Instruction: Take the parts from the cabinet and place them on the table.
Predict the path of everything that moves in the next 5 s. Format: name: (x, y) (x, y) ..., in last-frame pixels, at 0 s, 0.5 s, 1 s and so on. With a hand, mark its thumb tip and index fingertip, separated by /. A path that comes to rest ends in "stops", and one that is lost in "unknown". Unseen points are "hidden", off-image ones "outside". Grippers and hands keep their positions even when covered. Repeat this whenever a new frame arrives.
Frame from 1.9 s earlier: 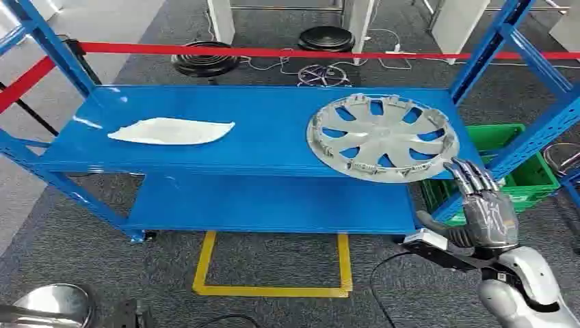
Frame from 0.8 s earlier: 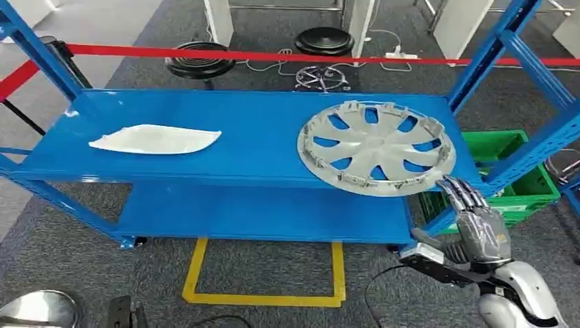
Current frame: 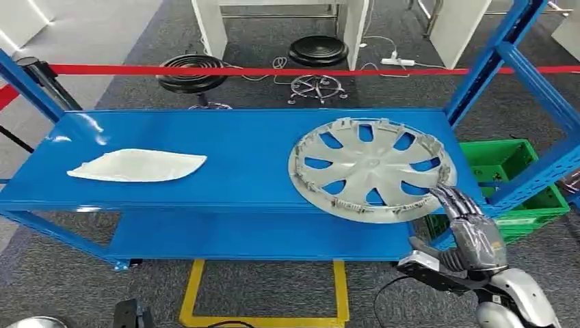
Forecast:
grey plastic hubcap: (372, 169) (392, 188) (383, 187) stops
right robot hand: (411, 239)/(430, 189) (400, 246)/(415, 197) (398, 272)/(404, 218) (394, 282)/(396, 226) (384, 258)/(380, 205) (382, 244)/(376, 195) (387, 249)/(377, 200) (392, 263)/(378, 213) (391, 265)/(377, 216) (387, 254)/(372, 206) (385, 249)/(369, 202)

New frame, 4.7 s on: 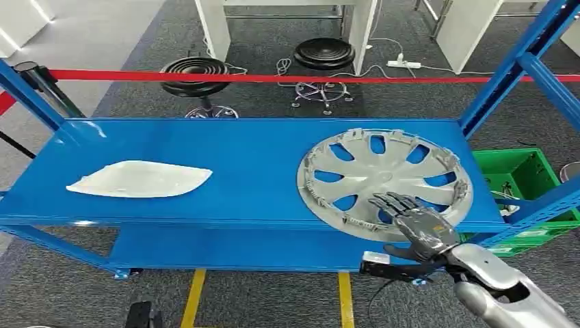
grey plastic hubcap: (385, 186) (384, 181) (383, 176) stops

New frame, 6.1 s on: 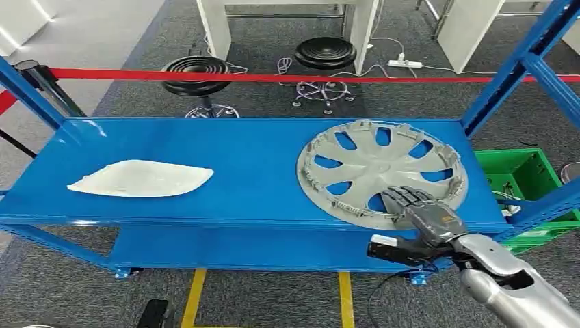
grey plastic hubcap: (382, 174) (382, 174) (383, 174) (384, 175) (384, 175) (384, 175) (385, 175) (380, 179) (372, 183) (370, 179) (367, 171)
right robot hand: (397, 238)/(382, 192) (395, 235)/(382, 189) (395, 233)/(382, 193) (395, 232)/(383, 198) (394, 230)/(383, 203) (390, 227)/(381, 202) (386, 224)/(378, 199) (382, 224)/(375, 198) (377, 225)/(373, 198) (375, 222)/(373, 194) (374, 218)/(375, 190)

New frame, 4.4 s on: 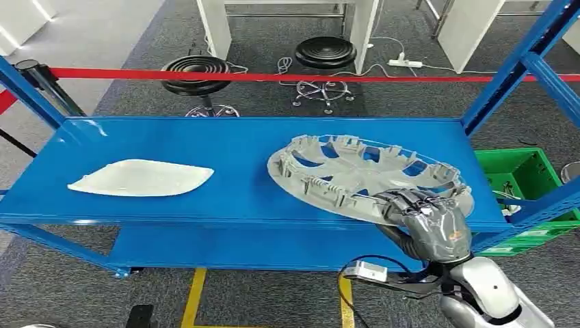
grey plastic hubcap: (371, 181) (367, 171) (364, 170) (359, 168) (357, 167) (358, 166) (358, 165) (354, 165) (348, 166) (343, 167) (339, 166)
right robot hand: (375, 223)/(372, 195) (374, 218)/(375, 190) (373, 217)/(376, 188) (371, 213)/(379, 184) (371, 213)/(379, 184) (374, 213)/(380, 184) (374, 212)/(380, 184) (371, 211)/(377, 183) (367, 210)/(372, 181) (362, 209)/(366, 180) (358, 206)/(363, 178)

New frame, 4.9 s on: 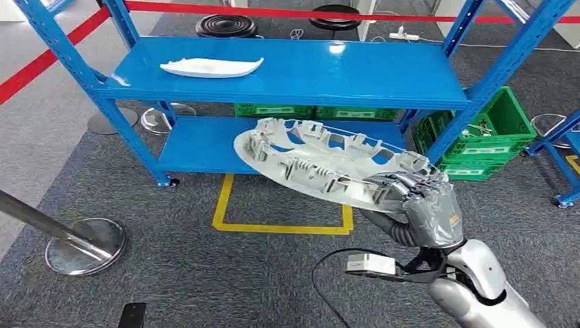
grey plastic hubcap: (341, 166) (330, 166) (329, 178) (332, 183) (339, 190) (345, 189) (348, 189) (347, 189) (346, 189) (348, 186) (352, 184)
right robot hand: (359, 207)/(363, 178) (353, 206)/(362, 176) (357, 217)/(362, 188) (361, 221)/(365, 192) (369, 231)/(374, 200) (374, 229)/(379, 199) (376, 228)/(380, 198) (375, 228)/(380, 198) (374, 228)/(379, 198) (376, 226)/(380, 196) (380, 225)/(383, 195)

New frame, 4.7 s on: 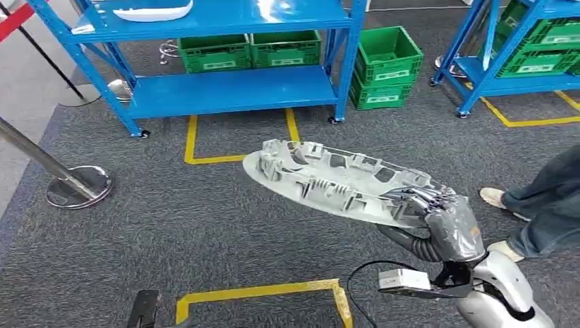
grey plastic hubcap: (349, 185) (353, 184) (357, 182) (359, 184) (361, 184) (360, 183) (357, 183) (357, 183) (362, 183) (368, 187) (374, 188)
right robot hand: (377, 226)/(381, 196) (382, 224)/(385, 194) (384, 223)/(388, 193) (386, 224)/(391, 194) (387, 225)/(392, 195) (386, 224)/(391, 194) (383, 224)/(389, 194) (383, 224)/(389, 194) (386, 225)/(392, 195) (392, 228)/(400, 199) (397, 231)/(406, 201)
human hand on the left: outside outside (495, 78)/(490, 85) (450, 68)/(447, 75) (405, 57)/(401, 64) (372, 53)/(369, 60) (348, 53)/(345, 60) (338, 61)/(335, 66) (325, 65)/(321, 71) (327, 70)/(324, 75) (307, 68)/(303, 74)
human hand on the right: outside outside (546, 137)/(540, 147) (515, 122)/(510, 132) (468, 101)/(465, 111) (446, 92)/(444, 102) (435, 90)/(433, 98) (434, 95)/(433, 103) (423, 96)/(422, 104) (423, 100)/(421, 108) (403, 95)/(402, 103)

